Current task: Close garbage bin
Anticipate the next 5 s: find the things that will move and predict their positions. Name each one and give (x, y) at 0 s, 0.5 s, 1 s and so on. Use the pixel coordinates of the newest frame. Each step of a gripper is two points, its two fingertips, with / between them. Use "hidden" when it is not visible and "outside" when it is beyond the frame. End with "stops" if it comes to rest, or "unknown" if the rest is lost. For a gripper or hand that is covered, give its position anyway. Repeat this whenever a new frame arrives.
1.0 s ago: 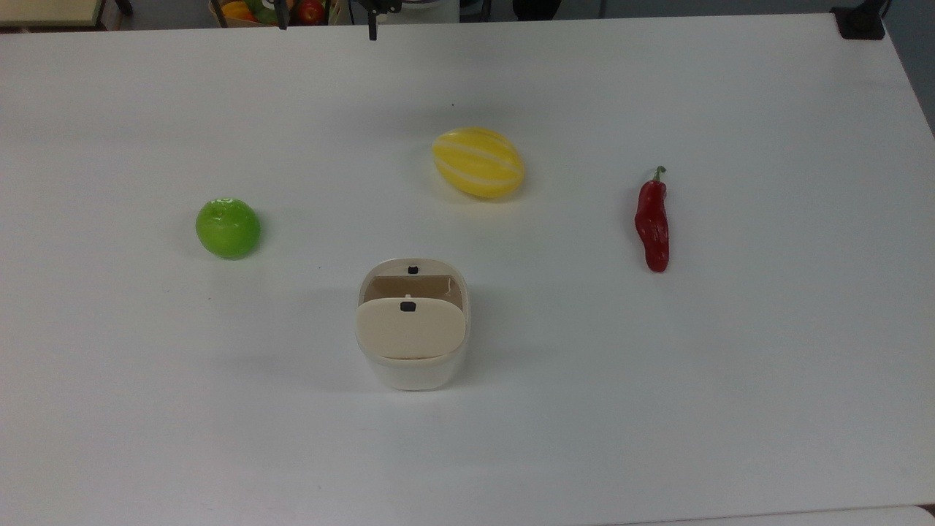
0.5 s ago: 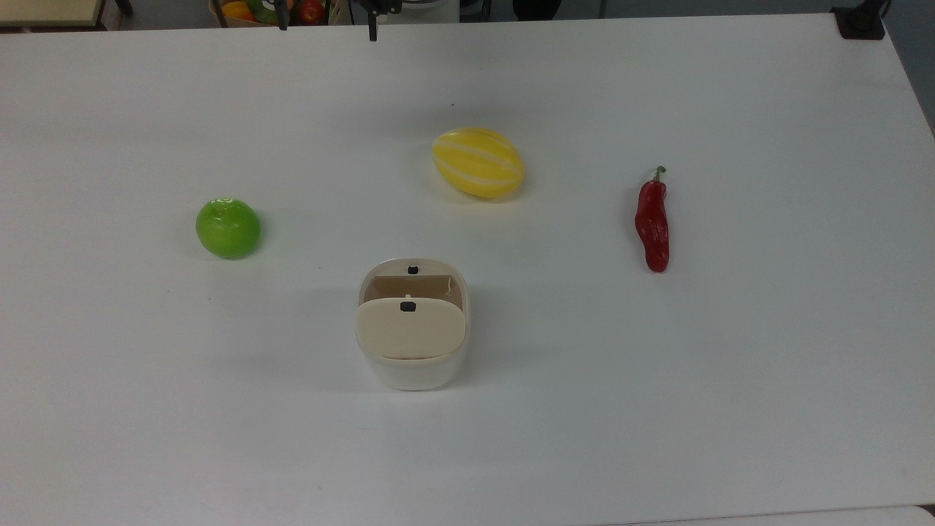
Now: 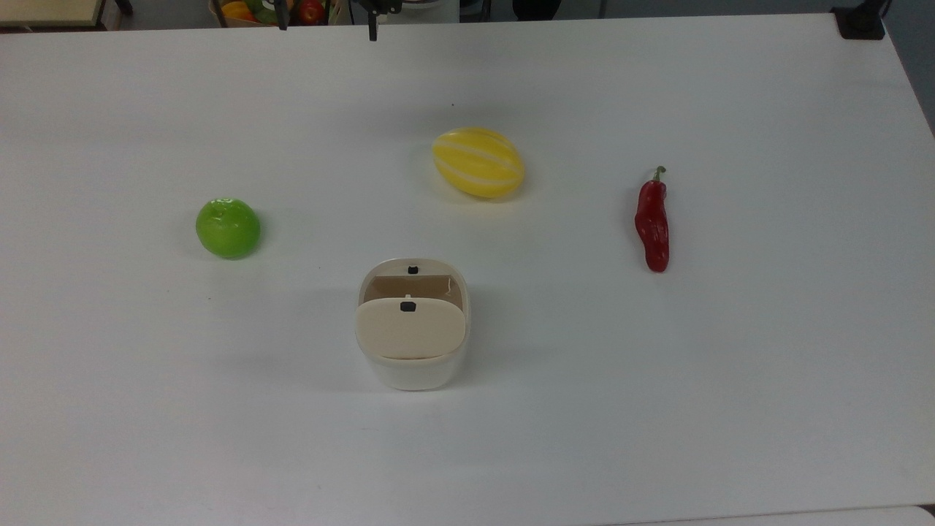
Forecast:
cream garbage bin lid: (412, 329) (412, 329) (412, 329) (412, 329) (412, 329) (412, 329) (412, 329) (412, 324) (411, 310) stops
gripper: (289, 27)/(370, 37) (312, 41)/(351, 46) (331, 48)/(332, 49) (330, 119)/(330, 119) (337, 216)/(337, 216) (372, 297)/(373, 297) (401, 328)/(402, 328) (404, 322)/(405, 322) (406, 288)/(407, 288) stops

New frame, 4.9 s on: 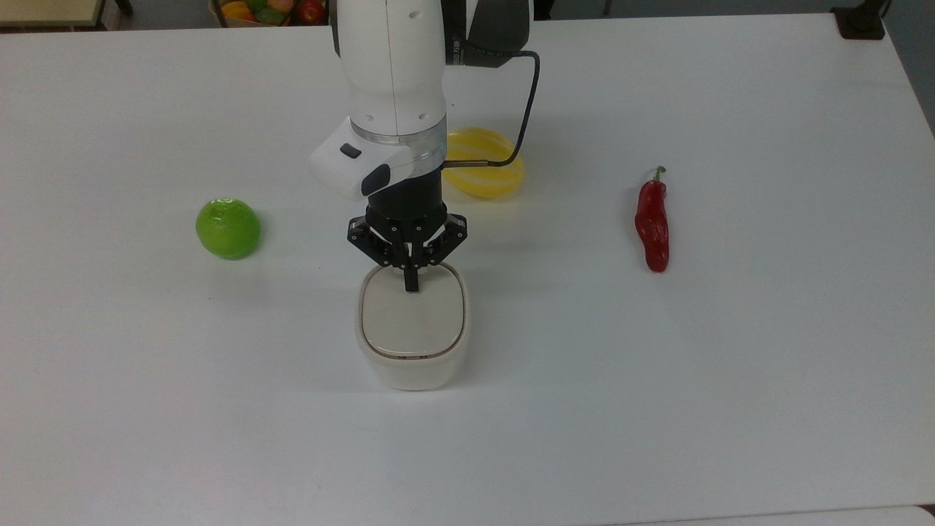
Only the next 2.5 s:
gripper: (412, 289)/(413, 289) (413, 290)/(413, 290) (411, 279)/(412, 279) (385, 162)/(385, 162) (348, 63)/(352, 64) (322, 45)/(382, 50)

